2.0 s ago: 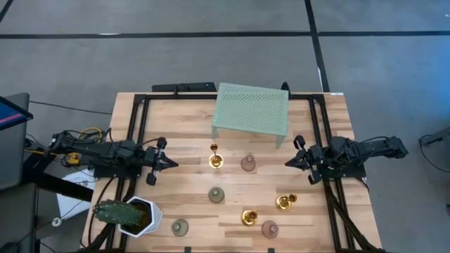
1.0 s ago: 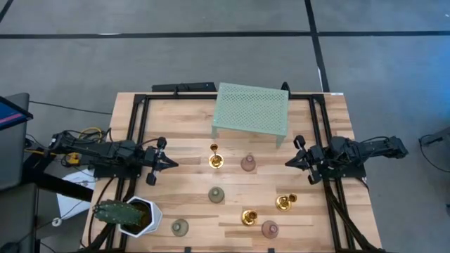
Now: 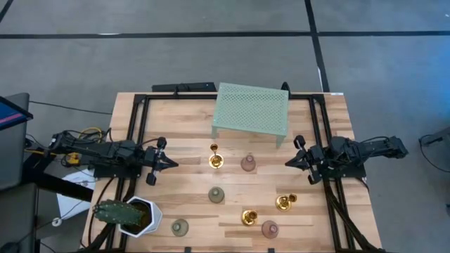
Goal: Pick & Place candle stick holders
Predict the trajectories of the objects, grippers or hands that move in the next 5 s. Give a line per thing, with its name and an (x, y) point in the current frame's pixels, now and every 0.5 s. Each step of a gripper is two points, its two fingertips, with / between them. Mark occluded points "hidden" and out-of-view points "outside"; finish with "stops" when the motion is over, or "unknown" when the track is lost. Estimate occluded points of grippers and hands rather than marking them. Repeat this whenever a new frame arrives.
robot's left gripper: (179, 165)/(179, 165) (180, 161)/(180, 161) (190, 162)/(189, 162) (197, 164)/(197, 164) (205, 157)/(205, 157) (214, 155)/(214, 157) (216, 153)/(217, 161) (219, 152)/(220, 160) (219, 153)/(220, 157) stops
robot's right gripper: (285, 165)/(285, 165) (284, 161)/(284, 161) (285, 158)/(285, 158) (284, 155)/(284, 155) stops

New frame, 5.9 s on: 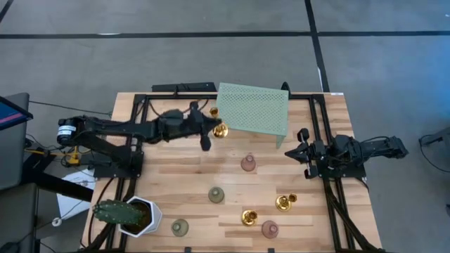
gold candlestick holder: (219, 124) (223, 105) (228, 86) stops
robot's left gripper: (222, 118)/(222, 119) (229, 92)/(230, 93) (232, 80)/(233, 81) (231, 78)/(232, 79) (232, 80)/(234, 82) (230, 77)/(235, 84) (221, 78)/(226, 87) (208, 104)/(210, 112) (205, 138)/(205, 138) (200, 175)/(200, 176) (202, 180)/(201, 180)

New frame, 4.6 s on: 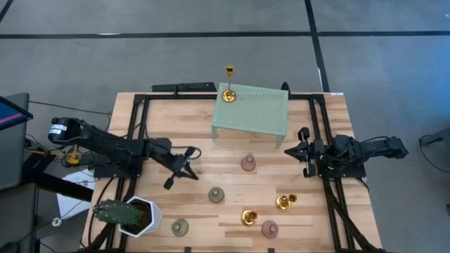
robot's left gripper: (198, 180)/(198, 180) (202, 180)/(202, 181) (207, 180)/(204, 185) (211, 185)/(204, 196) (215, 182)/(209, 194) (221, 186)/(212, 201) (224, 188)/(215, 202) (225, 185)/(217, 200) (224, 187)/(218, 198) (223, 190)/(220, 195) (225, 185)/(223, 191)

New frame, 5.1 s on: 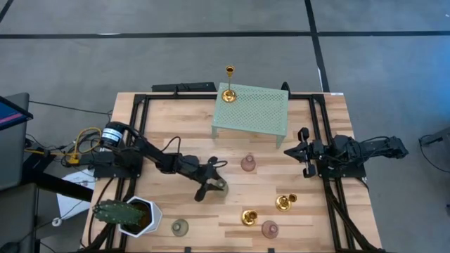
green glass candle holder: (221, 188) (226, 169) (235, 140) (241, 120) (243, 113) (246, 107) (247, 105) (249, 103) (250, 106) stops
robot's left gripper: (226, 184)/(224, 190) (230, 162)/(230, 168) (235, 131)/(237, 138) (251, 110)/(253, 116) (251, 102)/(254, 108) (249, 97)/(253, 103) (251, 96)/(254, 102) (252, 93)/(256, 99) (253, 97)/(256, 103) (253, 96)/(257, 103) (250, 92)/(256, 103)

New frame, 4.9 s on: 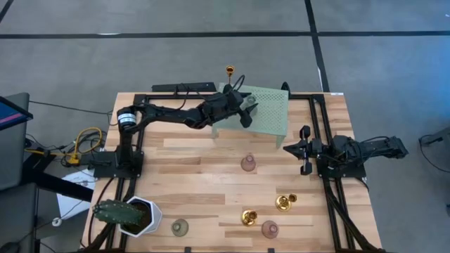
robot's left gripper: (251, 93)/(257, 103) (244, 98)/(249, 110) (232, 118)/(234, 123) (207, 134)/(207, 134) (203, 145)/(203, 145) stops
robot's right gripper: (283, 148)/(283, 148) (283, 148)/(283, 148) (285, 145)/(285, 145) (280, 141)/(280, 141) (260, 139)/(260, 139) (245, 128)/(245, 128) (248, 118)/(248, 118) (249, 111)/(249, 111) (250, 105)/(250, 105) (252, 101)/(252, 101) (242, 102)/(242, 102)

